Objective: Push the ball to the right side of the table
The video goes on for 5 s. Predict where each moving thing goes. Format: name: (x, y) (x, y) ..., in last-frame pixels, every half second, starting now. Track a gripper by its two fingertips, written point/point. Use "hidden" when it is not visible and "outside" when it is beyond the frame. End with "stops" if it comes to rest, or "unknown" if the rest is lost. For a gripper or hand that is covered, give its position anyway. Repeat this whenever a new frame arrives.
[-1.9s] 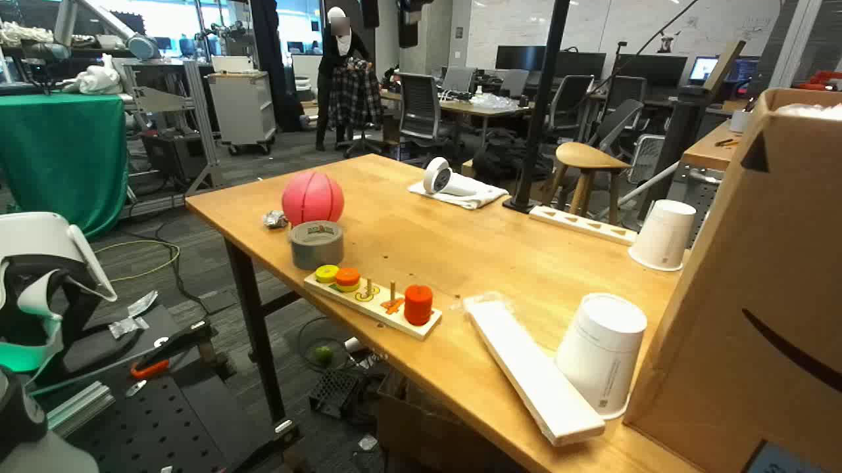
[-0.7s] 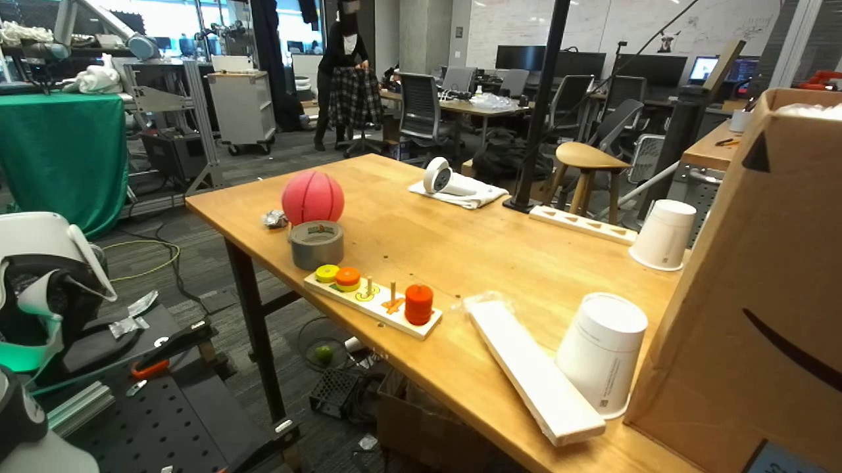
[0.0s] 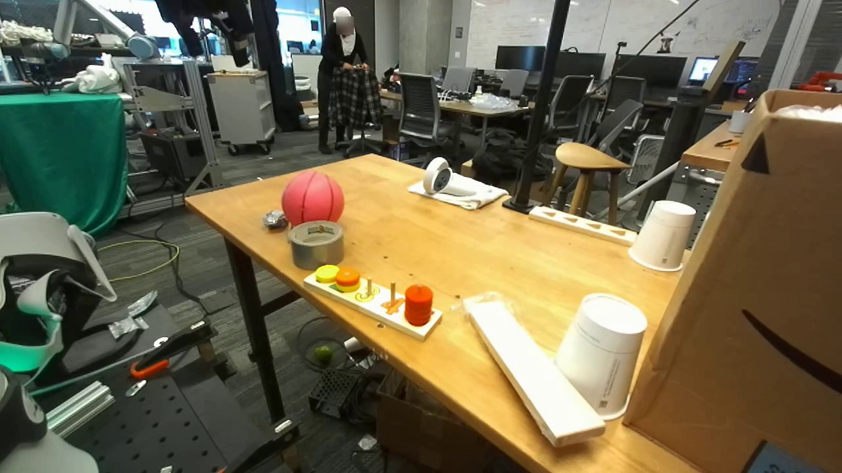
pink basketball: (313, 201) (313, 201) (313, 201) (314, 201) (335, 207) (379, 207) (396, 197) (397, 182) (389, 178) (378, 176) (390, 182)
gripper: (243, 65)/(200, 56) (232, 119)/(189, 104) (228, 162)/(184, 143) (246, 178)/(203, 160) (329, 185)/(287, 173) (380, 96)/(328, 104) (311, 45)/(261, 52) (290, 62)/(246, 65) (298, 83)/(256, 83) (299, 94)/(260, 92) (308, 116)/(272, 111)

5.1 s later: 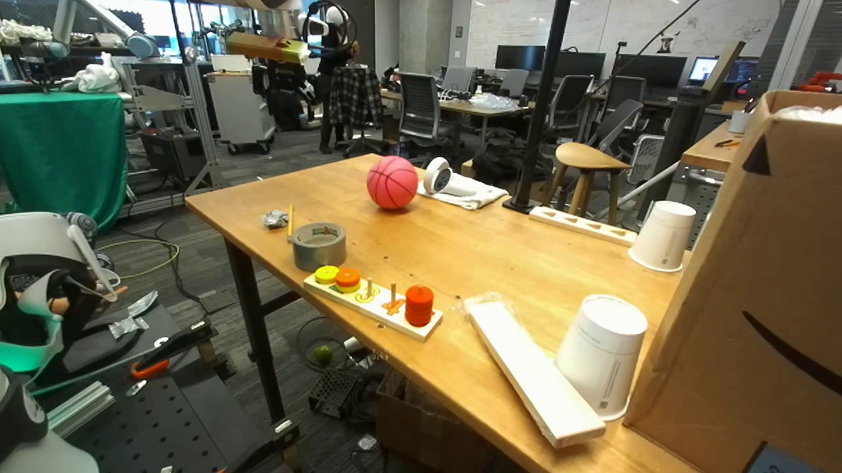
pink basketball: (392, 183) (415, 186) (425, 188) (434, 190) (440, 191) (420, 184) (401, 177) (389, 172) (394, 173) (397, 176) (399, 180)
gripper: (311, 119)/(275, 114) (344, 142)/(311, 137) (377, 157)/(346, 151) (407, 167)/(374, 161) (476, 85)/(432, 102) (409, 39)/(366, 61) (344, 62)/(302, 75) (331, 83)/(292, 99) (334, 87)/(300, 103) (346, 97)/(315, 112) (366, 124)/(337, 136)

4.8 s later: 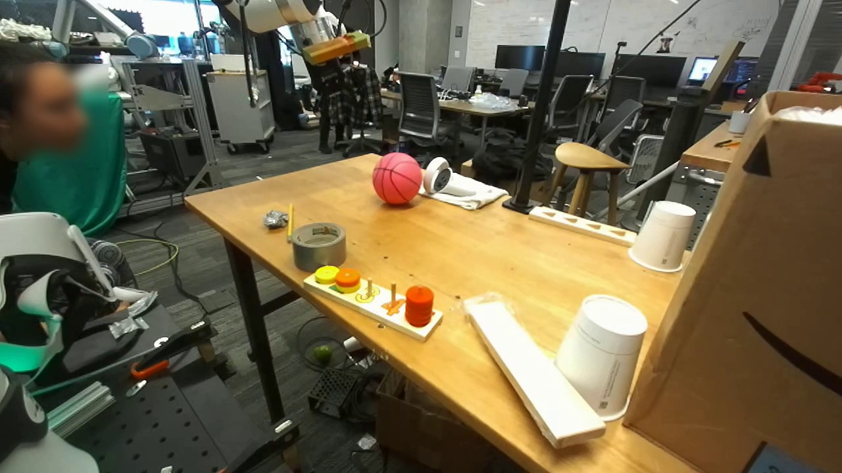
pink basketball: (397, 179) (402, 181) (409, 184) (442, 195) (475, 202) (517, 208) (581, 217) (609, 236) (592, 254) (537, 258) (502, 248)
gripper: (357, 111)/(328, 124) (380, 141)/(350, 152) (419, 164)/(387, 174) (492, 156)/(454, 171) (502, 91)/(458, 118) (373, 82)/(327, 100) (331, 86)/(286, 98) (350, 104)/(306, 113) (405, 137)/(364, 143) (449, 174)/(404, 175) (458, 184)/(409, 179)

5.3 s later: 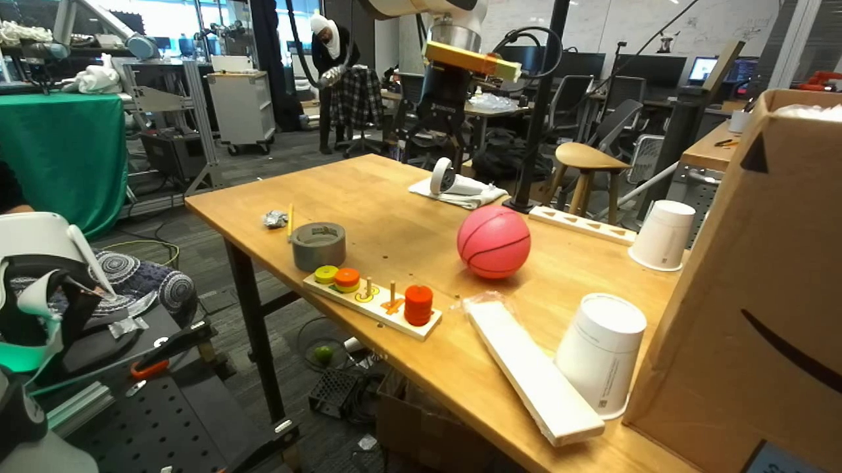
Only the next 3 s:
pink basketball: (493, 242) (515, 231) (540, 225) (547, 232) (554, 251) (592, 279) (590, 265)
gripper: (456, 174)/(408, 166) (461, 161)/(417, 154) (464, 150)/(427, 149) (457, 203)/(423, 201) (494, 234)/(459, 235) (618, 251)/(573, 258) (674, 153)/(615, 170)

